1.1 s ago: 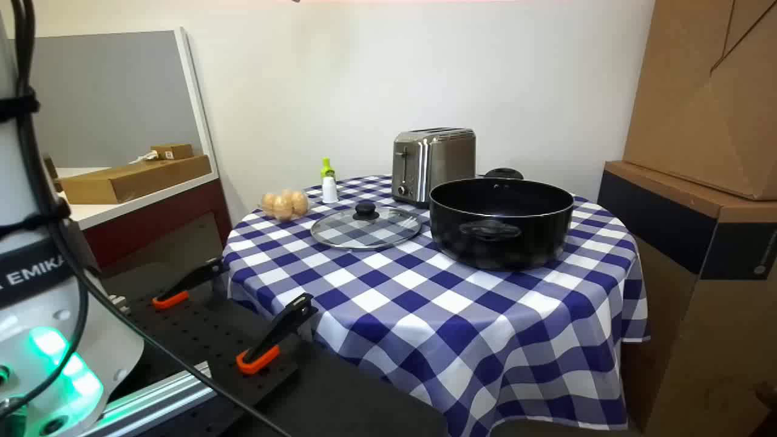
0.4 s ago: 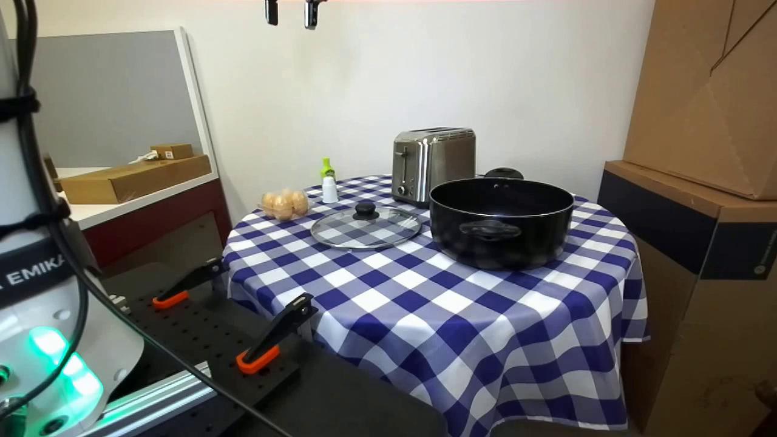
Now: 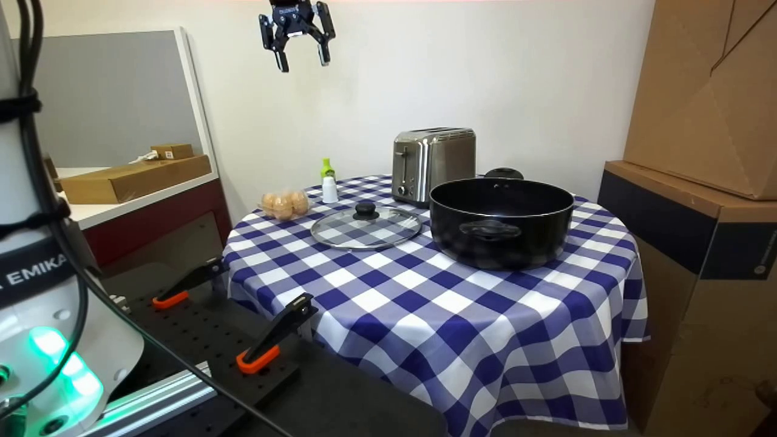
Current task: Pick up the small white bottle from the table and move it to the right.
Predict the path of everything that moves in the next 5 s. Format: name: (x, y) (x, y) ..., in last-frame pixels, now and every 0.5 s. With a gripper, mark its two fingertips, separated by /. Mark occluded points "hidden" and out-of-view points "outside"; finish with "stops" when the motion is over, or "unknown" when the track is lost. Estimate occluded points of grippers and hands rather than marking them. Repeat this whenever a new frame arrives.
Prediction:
gripper: (326, 66)/(289, 73) (320, 69)/(284, 77) (325, 76)/(291, 81) (336, 115)/(304, 117) (352, 139)/(323, 142) (347, 158)/(319, 161) (346, 170)/(317, 172) (345, 175)/(317, 177) (342, 181)/(314, 184) (350, 184)/(325, 187) (341, 187)/(329, 189)

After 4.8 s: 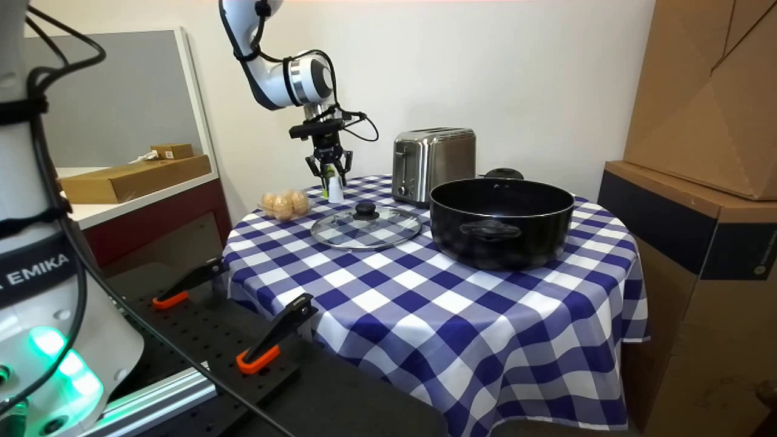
small white bottle: (335, 189) (335, 185) (331, 164) (320, 162) (324, 188) (331, 191) (351, 208) (365, 228) (376, 247) (384, 256) (389, 256)
gripper: (343, 187)/(329, 190) (341, 184)/(329, 186) (340, 162)/(327, 163) (327, 159)/(315, 158) (330, 193)/(321, 190) (335, 190)/(329, 186) (354, 208)/(350, 203) (368, 229)/(367, 222) (376, 251)/(376, 244) (388, 259)/(390, 252) (393, 248)/(396, 239)

